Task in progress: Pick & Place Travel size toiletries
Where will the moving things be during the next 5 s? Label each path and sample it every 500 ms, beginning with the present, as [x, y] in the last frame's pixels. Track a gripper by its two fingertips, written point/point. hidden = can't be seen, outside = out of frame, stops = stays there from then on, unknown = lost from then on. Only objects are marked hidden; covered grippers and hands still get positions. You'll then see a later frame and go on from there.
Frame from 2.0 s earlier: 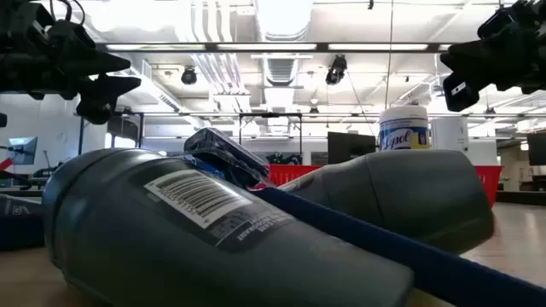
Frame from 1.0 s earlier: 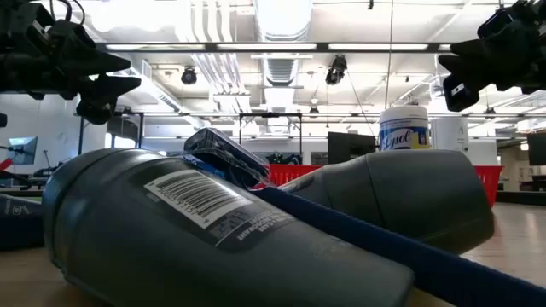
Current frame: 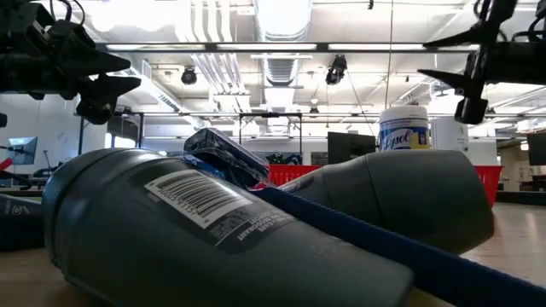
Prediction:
robot's right gripper: [422, 50]/[418, 70] [423, 18]/[416, 40] [489, 81]/[490, 100] outside/[543, 131] outside outside outside [538, 141]/[538, 141] [437, 140]/[440, 141] [426, 169]/[434, 170] [385, 107]/[400, 119]

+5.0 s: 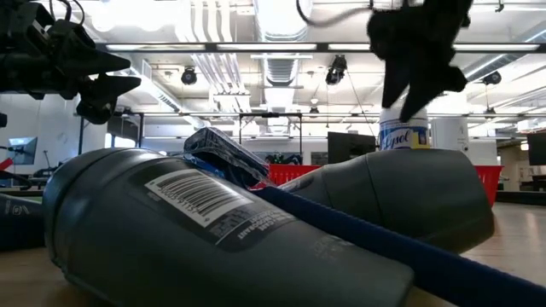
gray deodorant bottle: [380, 205] [380, 205] [380, 205] [380, 205] [380, 205] [380, 205] [360, 203] [341, 203] stops
blue disposable razor: [363, 225] [363, 225] [363, 225] [363, 225] [363, 225] [363, 225] [357, 217] [363, 203] hidden [374, 61] [421, 132]
robot's left gripper: [142, 81]/[132, 64] [143, 73]/[134, 58] [145, 68]/[139, 44] [150, 95]/[149, 74] [149, 98]/[147, 76] [148, 98]/[146, 75] [148, 99]/[146, 76] [148, 99]/[146, 76] [148, 99]/[146, 76] [147, 102]/[146, 79] [148, 103]/[147, 80]
robot's right gripper: [385, 107]/[400, 119] [375, 100]/[391, 115] [442, 85]/[450, 112] [544, 120]/outside [541, 134]/outside [481, 255]/[522, 261] outside/[450, 298] [438, 245]/[439, 244] outside [384, 80]/[385, 80] [433, 147]/[435, 147]

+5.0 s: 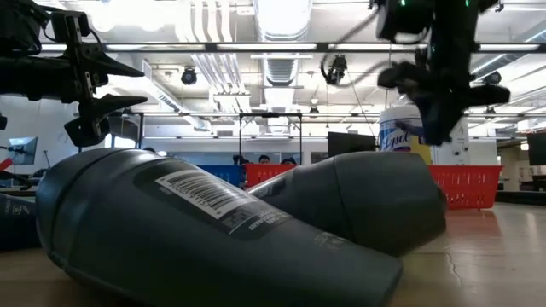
robot's left gripper: [148, 103]/[147, 80] [148, 103]/[147, 80] [148, 103]/[147, 80] [154, 77]/[152, 54] [138, 96]/[128, 77] [110, 125]/[82, 106] [119, 129]/[90, 114] [127, 166]/[97, 160] [120, 203]/[96, 203] [141, 183]/[137, 179] [233, 95]/[239, 89]
robot's right gripper: [433, 147]/[435, 147] [440, 181]/[443, 181] [392, 146]/[414, 153] [361, 114]/[388, 127] [366, 130]/[395, 141] [383, 128]/[412, 139] [378, 127]/[407, 137] [378, 126]/[403, 135] [378, 126]/[400, 135] [379, 122]/[398, 131] [382, 109]/[400, 120]

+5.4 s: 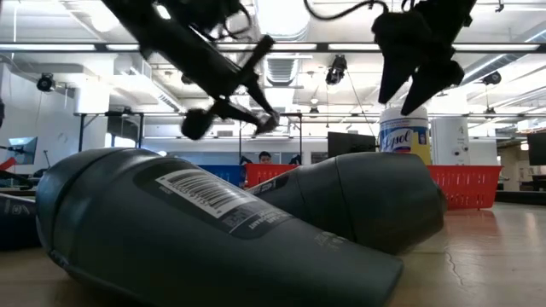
navy blue tube: [24, 223] [24, 223] [24, 223] [24, 223] [24, 223] [24, 223] [24, 223] [24, 223] [24, 223] [173, 116] [266, 131]
robot's left gripper: [279, 113]/[284, 106] [294, 144]/[304, 133] [286, 141]/[302, 124] [181, 103]/[189, 79] [88, 122]/[108, 90] [86, 115]/[114, 84] [61, 150]/[87, 117] [30, 190]/[44, 181] [33, 213]/[44, 207] [186, 107]/[193, 101] [297, 111]/[303, 106]
robot's right gripper: [382, 102]/[403, 114] [393, 79]/[414, 96] [399, 90]/[418, 104] [399, 90]/[418, 105] [397, 89]/[418, 105] [398, 90]/[419, 106] [402, 89]/[419, 106] [402, 89]/[419, 106] [401, 89]/[418, 105] [402, 91]/[419, 106] [395, 71]/[415, 91]

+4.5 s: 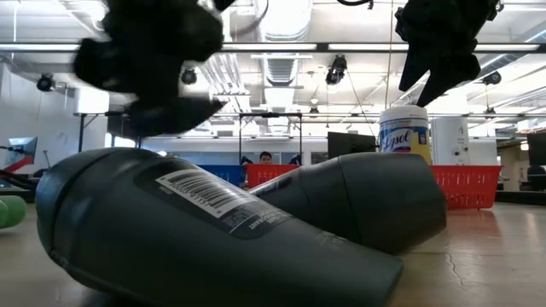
navy blue tube: [173, 116] [266, 131] hidden hidden hidden hidden hidden hidden hidden hidden hidden
small green bottle: [7, 211] [7, 211] [7, 211] [7, 211] [7, 211] [7, 211] [7, 211] [10, 212] [46, 197] [178, 138] [212, 150]
robot's left gripper: [186, 107]/[193, 101] [297, 111]/[303, 106] [272, 148]/[287, 139] [256, 116]/[276, 99] [90, 108]/[118, 96] outside/[42, 109] outside outside [19, 193]/[46, 187] [201, 134]/[219, 127] [222, 148]/[236, 142]
robot's right gripper: [402, 91]/[419, 106] [395, 71]/[415, 91] [394, 71]/[415, 90] [394, 73]/[415, 91] [394, 74]/[414, 91] stops

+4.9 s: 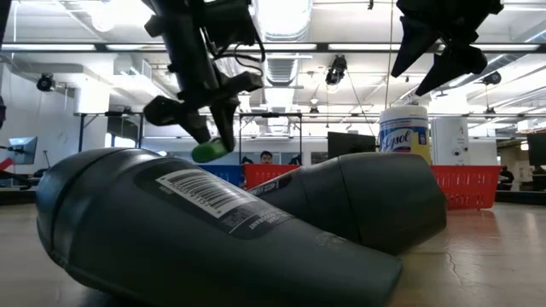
robot's left gripper: [223, 144]/[237, 138] [218, 165]/[233, 159] [212, 167]/[239, 156] [240, 127]/[266, 106] [268, 133]/[302, 117] [283, 155]/[325, 140] [284, 164]/[335, 146] [281, 191]/[329, 178] [294, 189]/[332, 177] [314, 157]/[340, 145] [235, 80]/[253, 72]
robot's right gripper: [394, 77]/[416, 95] [393, 77]/[417, 96] [393, 77]/[417, 96] [391, 75]/[415, 95] [394, 78]/[417, 98] [404, 91]/[425, 109] stops

